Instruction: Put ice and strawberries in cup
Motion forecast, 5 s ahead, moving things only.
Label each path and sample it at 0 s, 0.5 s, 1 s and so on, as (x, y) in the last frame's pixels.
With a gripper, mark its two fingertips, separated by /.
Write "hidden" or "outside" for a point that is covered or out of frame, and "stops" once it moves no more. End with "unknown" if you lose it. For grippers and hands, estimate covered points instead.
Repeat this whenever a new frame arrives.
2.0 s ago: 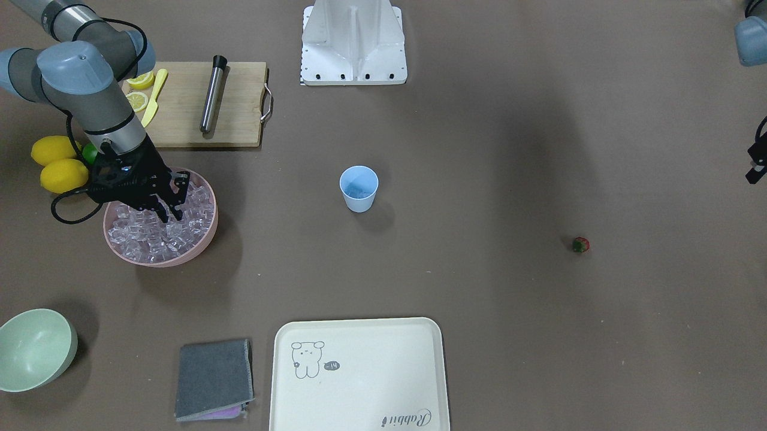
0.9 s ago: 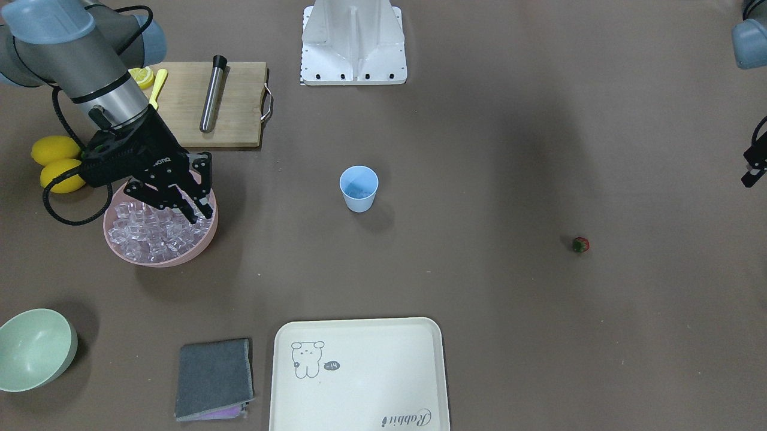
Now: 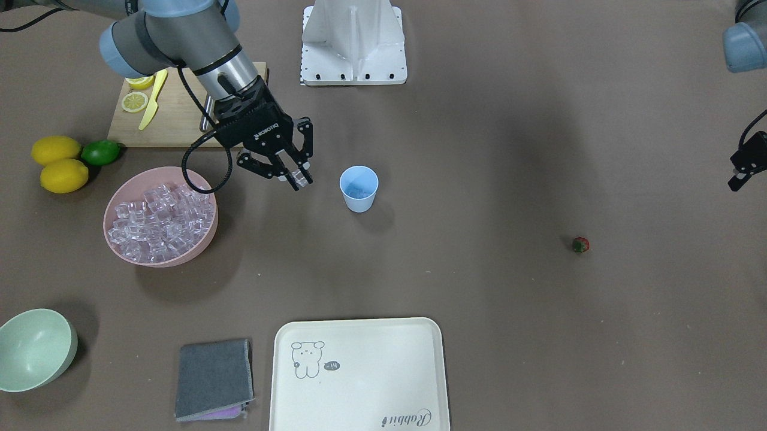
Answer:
clear ice cube: (300, 178) (333, 176) (355, 177) (354, 184) (354, 187) stops
robot's left gripper: outside/(735, 188) outside/(731, 189) outside/(731, 189) outside/(731, 189) outside/(731, 188) outside/(728, 188) (763, 199)/(712, 189) (751, 202)/(699, 191) (686, 218)/(637, 203) (645, 228)/(596, 212) (637, 239)/(589, 227)
robot's right gripper: (308, 184)/(297, 190) (343, 173)/(333, 179) (365, 182)/(355, 188) (365, 189)/(355, 194) (370, 181)/(358, 188) (372, 164)/(333, 187) (311, 179)/(267, 204) (193, 191)/(143, 217) (46, 190)/outside outside outside

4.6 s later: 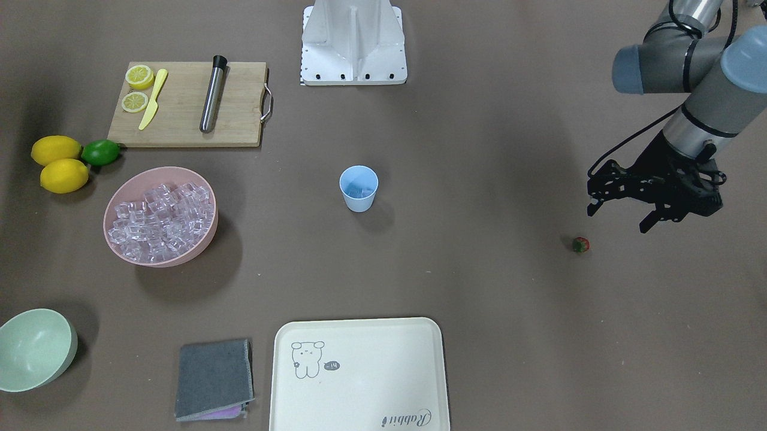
red strawberry: (580, 244) (580, 244) (580, 244) (580, 244) (580, 244) (580, 245) (580, 245) (559, 241) (531, 236) (470, 212) (397, 182)
robot's left gripper: (641, 229)/(593, 214) (637, 242)/(590, 229) (632, 261)/(588, 250) (614, 259)/(573, 247) (602, 255)/(564, 243) (602, 254)/(568, 244) (591, 252)/(573, 247) (580, 256)/(566, 251) (546, 246)/(532, 241) (465, 212)/(450, 204) (403, 189)/(390, 181)

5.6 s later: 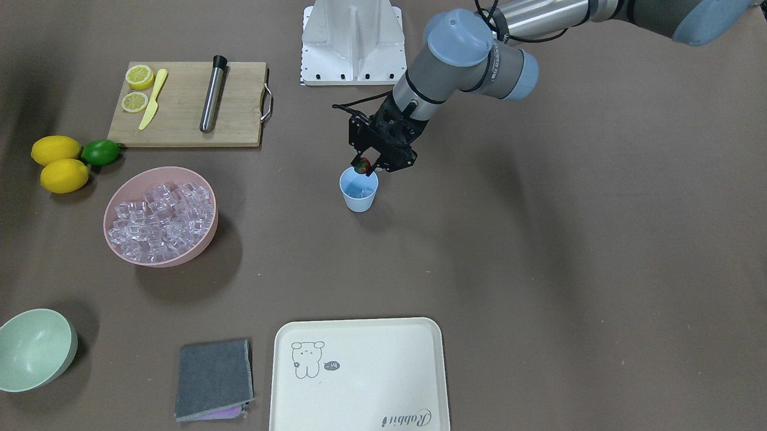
red strawberry: (362, 165) (355, 171) (353, 179) (354, 189) stops
robot's left gripper: (367, 175)/(355, 166) (355, 178)/(343, 170) (364, 190)/(351, 181) (366, 189)/(352, 179) (393, 186)/(356, 160) (449, 210)/(409, 187) (525, 229)/(483, 205) (587, 231)/(545, 208) (645, 221)/(603, 200) (683, 211)/(641, 191) (747, 203)/(702, 185)

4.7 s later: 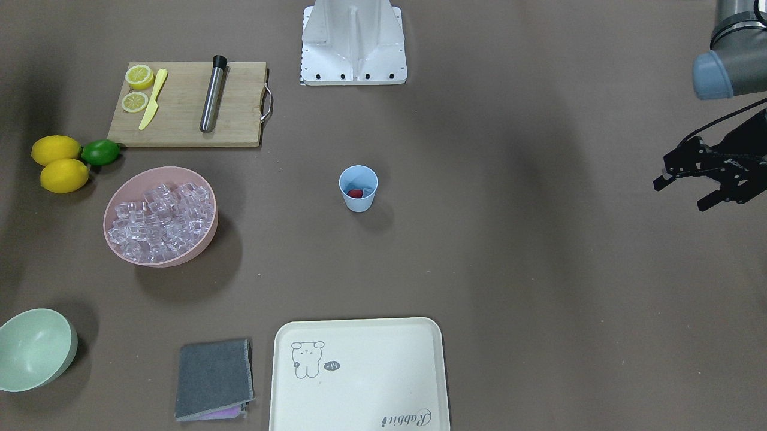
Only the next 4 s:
robot's left gripper: (700, 207)/(658, 188) outside/(721, 182) outside/(741, 170) outside/(753, 164) outside/(757, 163) outside/(764, 163) outside stops

